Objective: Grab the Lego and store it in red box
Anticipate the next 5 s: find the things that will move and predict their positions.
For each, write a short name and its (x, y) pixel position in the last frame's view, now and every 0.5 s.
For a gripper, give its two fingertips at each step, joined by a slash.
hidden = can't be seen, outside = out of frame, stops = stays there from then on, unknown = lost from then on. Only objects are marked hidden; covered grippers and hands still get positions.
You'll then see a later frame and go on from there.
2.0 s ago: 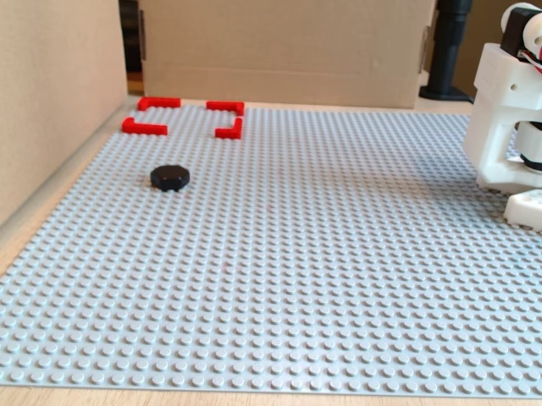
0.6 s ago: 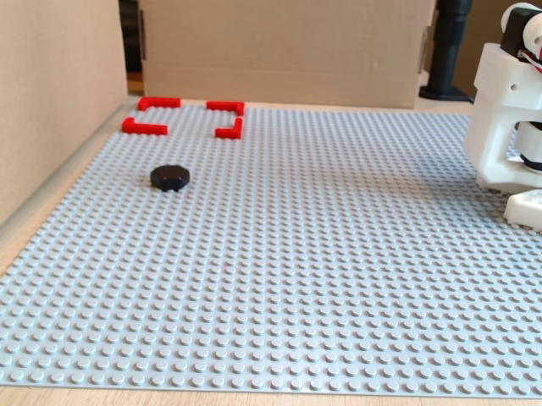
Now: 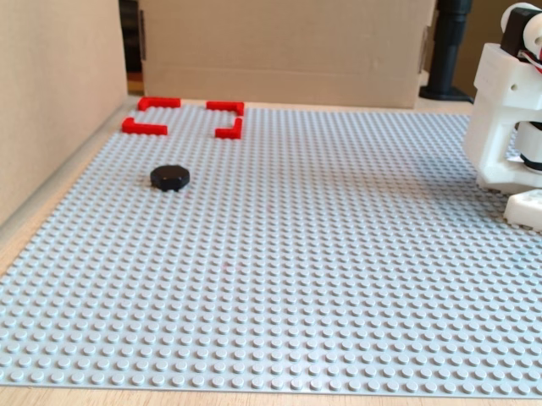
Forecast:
white robot gripper: outside outside outside (218, 46)/(222, 44) (194, 81)/(199, 79) (194, 94)/(199, 91) (186, 92)/(192, 89) (175, 104)/(181, 100) (156, 139)/(164, 134) (152, 162)/(159, 156) (159, 175)/(169, 162)

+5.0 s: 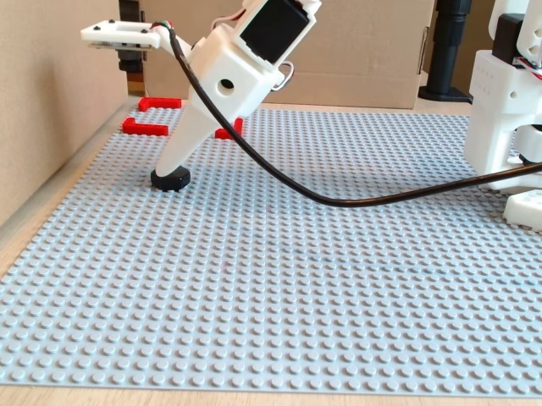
black octagonal Lego piece: (170, 177) (170, 177) (170, 178) (170, 168) (171, 118) (174, 75) (191, 64) (203, 63) (198, 106) (199, 116) (200, 116)
white robot gripper: (159, 175)/(169, 162) (155, 176)/(169, 159) (156, 181)/(168, 165) (157, 175)/(168, 159) (156, 122)/(172, 109) (158, 78)/(179, 67) (176, 64)/(198, 57) (189, 57)/(213, 53) (185, 78)/(210, 75) outside outside

